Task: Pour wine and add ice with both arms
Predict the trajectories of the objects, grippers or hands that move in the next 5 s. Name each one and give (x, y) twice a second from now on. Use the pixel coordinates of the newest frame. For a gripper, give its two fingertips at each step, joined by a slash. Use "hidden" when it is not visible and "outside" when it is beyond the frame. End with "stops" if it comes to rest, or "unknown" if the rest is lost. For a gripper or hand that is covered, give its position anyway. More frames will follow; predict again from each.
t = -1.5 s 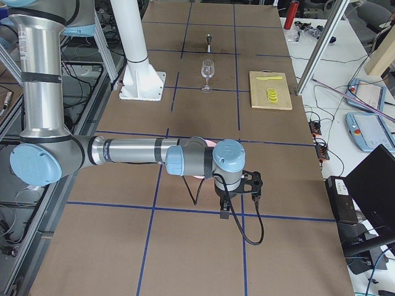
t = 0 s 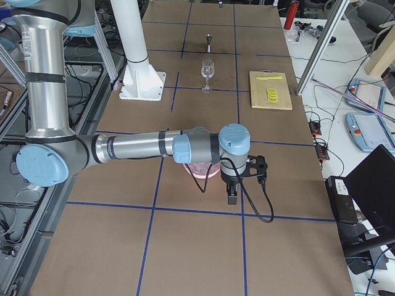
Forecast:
robot's left gripper: (218, 5)/(219, 9) (207, 18)/(208, 21) (201, 27)/(202, 31) (200, 30)/(201, 34) (202, 33)/(202, 39) (205, 41)/(205, 47) (206, 42)/(206, 49) (207, 42)/(207, 49) stops
robot's right gripper: (230, 178)/(231, 200) (231, 171)/(233, 193) (234, 164)/(233, 185) (233, 164)/(232, 185) (233, 162)/(231, 184) (233, 160)/(232, 182) (233, 160)/(232, 182) (233, 160)/(232, 181) (234, 157)/(233, 178) (235, 152)/(233, 173) (235, 152)/(233, 173)

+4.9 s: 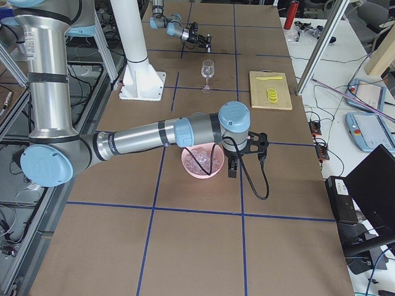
steel jigger: (209, 43) (212, 39) (215, 35) (218, 30) (221, 28) (223, 32) (225, 36) (223, 40) (221, 44) (217, 47) (214, 47)
robot's left gripper: (209, 44)/(209, 48) (210, 44)/(210, 46) (214, 39)/(214, 40) (219, 31)/(219, 32) (223, 27)/(223, 29) (226, 30)/(226, 32) (227, 38)/(226, 40) (226, 43)/(225, 46) (223, 47)/(221, 49) (219, 48)/(217, 51) (216, 50)/(215, 53)
robot's right gripper: (235, 152)/(233, 173) (235, 152)/(233, 173) (234, 152)/(232, 174) (233, 151)/(231, 172) (233, 151)/(231, 171) (233, 144)/(232, 165) (232, 130)/(230, 150) (229, 123)/(227, 142) stops

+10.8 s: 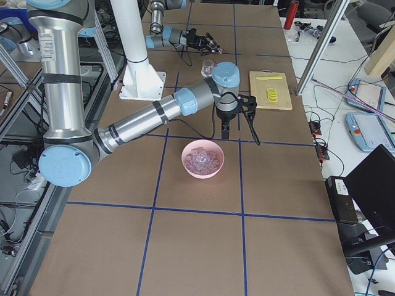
steel jigger: (217, 47) (219, 44) (221, 41) (222, 38) (222, 33) (221, 31) stops
robot's left gripper: (218, 48)/(217, 51) (219, 42)/(218, 45) (221, 41)/(220, 44) (224, 41)/(223, 44) (224, 36)/(223, 38) (222, 35)/(221, 36) (221, 31)/(220, 33) (223, 27)/(223, 29) (223, 28)/(223, 29) stops
robot's right gripper: (228, 119)/(226, 137) (228, 119)/(226, 137) (228, 119)/(226, 138) (228, 120)/(226, 139) (228, 121)/(226, 139) (227, 121)/(225, 139) (223, 123)/(222, 140) (212, 135)/(210, 151) (202, 144)/(203, 159) (202, 148)/(202, 163) (203, 148)/(201, 163)

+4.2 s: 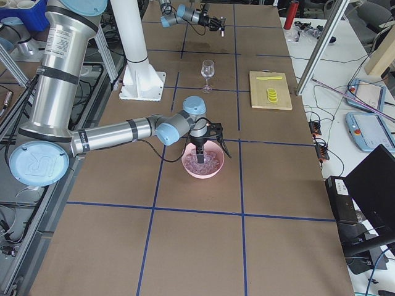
steel jigger: (222, 27) (222, 28) (222, 29) (222, 30) (223, 31) (223, 32) (221, 34) (219, 37) (218, 39) (216, 41) (214, 43)
clear ice cube: (201, 162) (201, 162) (201, 162) (201, 162) (201, 161) (201, 160) (203, 154) (204, 148) (205, 142) (205, 138) (205, 135)
robot's left gripper: (223, 29)/(222, 31) (223, 30)/(222, 32) (223, 31)/(222, 33) (223, 32)/(222, 33) (223, 32)/(223, 34) (223, 33)/(223, 35) (223, 36)/(223, 38) (223, 38)/(222, 40) (218, 41)/(218, 43) (214, 43)/(214, 45) (214, 44)/(213, 46)
robot's right gripper: (201, 147)/(202, 162) (203, 148)/(202, 163) (202, 149)/(200, 163) (202, 152)/(201, 163) (202, 154)/(201, 163) (202, 156)/(202, 161) (204, 153)/(204, 157) (206, 145)/(205, 150) (207, 138)/(207, 142) (207, 133)/(207, 138) (207, 131)/(207, 135)

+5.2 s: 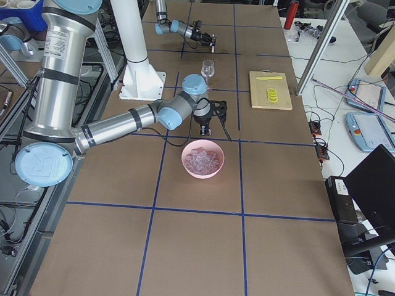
clear ice cube: (206, 134) (206, 132) (206, 130) (208, 118) (210, 106) (210, 92) (209, 77) (208, 62) (207, 60) (207, 63) (208, 69)
robot's left gripper: (214, 44)/(213, 46) (213, 43)/(213, 47) (212, 40)/(210, 47) (207, 41)/(204, 48) (200, 40)/(197, 47) (191, 40)/(188, 46) (186, 38)/(182, 43) (185, 36)/(181, 40) (183, 33)/(180, 38) (182, 30)/(179, 34) (187, 24)/(184, 29)
robot's right gripper: (207, 130)/(207, 135) (207, 129)/(207, 134) (208, 126)/(207, 131) (206, 117)/(206, 122) (212, 101)/(212, 106) (214, 82)/(213, 87) (215, 64)/(215, 69) (210, 55)/(210, 59) (208, 54)/(208, 58) (208, 54)/(208, 59) (208, 48)/(207, 62)

